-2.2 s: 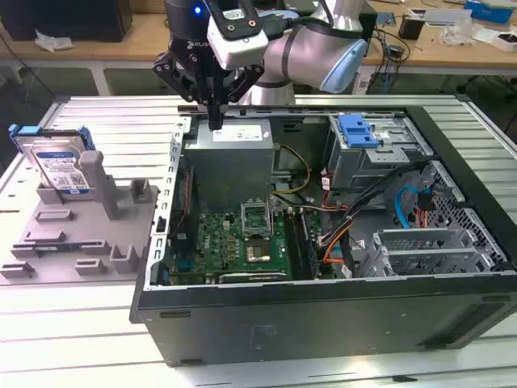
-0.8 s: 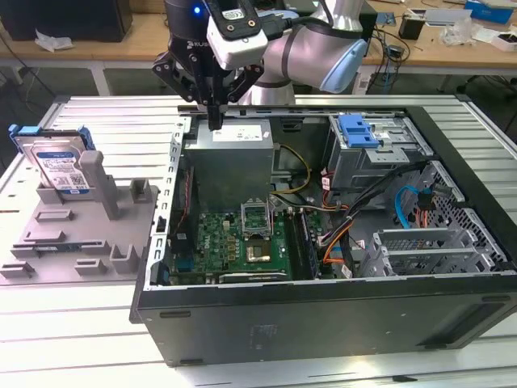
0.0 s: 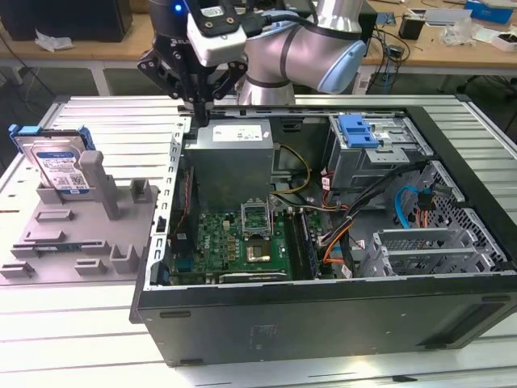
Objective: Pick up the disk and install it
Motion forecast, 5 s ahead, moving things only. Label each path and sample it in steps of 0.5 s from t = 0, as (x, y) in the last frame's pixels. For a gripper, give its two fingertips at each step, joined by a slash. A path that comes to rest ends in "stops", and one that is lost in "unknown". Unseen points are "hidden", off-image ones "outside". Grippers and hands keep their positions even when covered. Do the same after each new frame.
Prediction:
gripper: (203, 126)/(203, 126) (192, 123)/(191, 123) (180, 121)/(180, 121) (171, 119)/(171, 119) (160, 115)/(160, 115) (151, 113)/(150, 113) (142, 111)/(141, 111) (133, 109)/(133, 109) (124, 108)/(124, 108) (114, 107)/(114, 107) (105, 107)/(105, 107)

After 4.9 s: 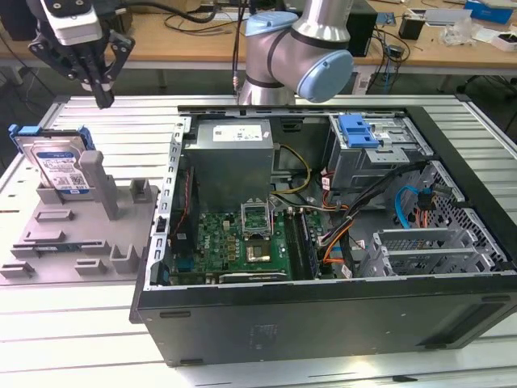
gripper: (107, 107)/(106, 107) (98, 107)/(97, 107) (88, 106)/(88, 106) (81, 105)/(80, 105) (66, 104)/(66, 104) (58, 104)/(57, 104) (48, 103)/(48, 103) (38, 103)/(38, 103) (28, 103)/(27, 103) (24, 103)/(24, 103) (23, 103)/(22, 103)

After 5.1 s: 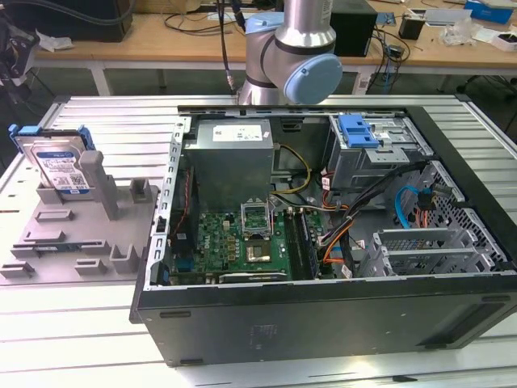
gripper: (23, 103)/(22, 103) (22, 103)/(22, 103) (22, 103)/(22, 103) (22, 103)/(21, 103) (21, 103)/(21, 103) (20, 103)/(20, 103) (27, 101)/(13, 104) (33, 99)/(5, 106) stops

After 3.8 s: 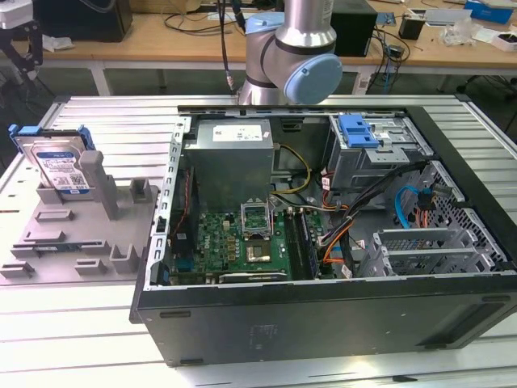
gripper: (33, 98)/(5, 106) (32, 98)/(5, 107) (31, 97)/(5, 108) (29, 97)/(5, 109) (28, 97)/(6, 110) (27, 97)/(7, 111) (25, 97)/(8, 111) stops

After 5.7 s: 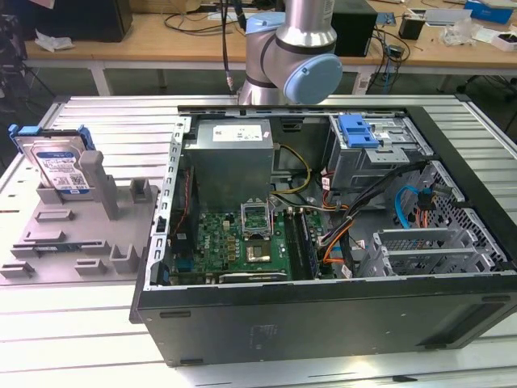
gripper: (23, 100)/(11, 114) (24, 101)/(12, 115) (28, 101)/(16, 115) (28, 101)/(16, 115) (29, 104)/(18, 118) (30, 105)/(18, 119) (30, 106)/(19, 121) (30, 108)/(19, 122) stops

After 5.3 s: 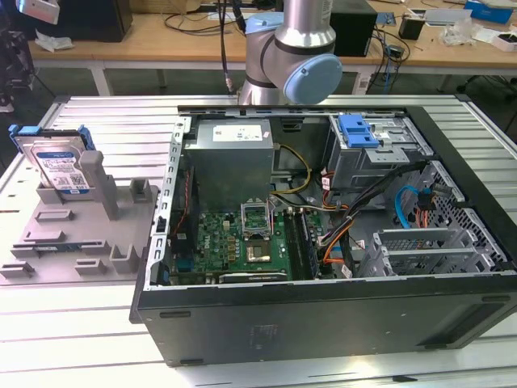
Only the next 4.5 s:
gripper: (31, 112)/(20, 127) (32, 116)/(21, 131) (33, 118)/(22, 133) (35, 121)/(24, 135) (37, 123)/(27, 138) (39, 126)/(28, 141) (40, 128)/(30, 143) stops

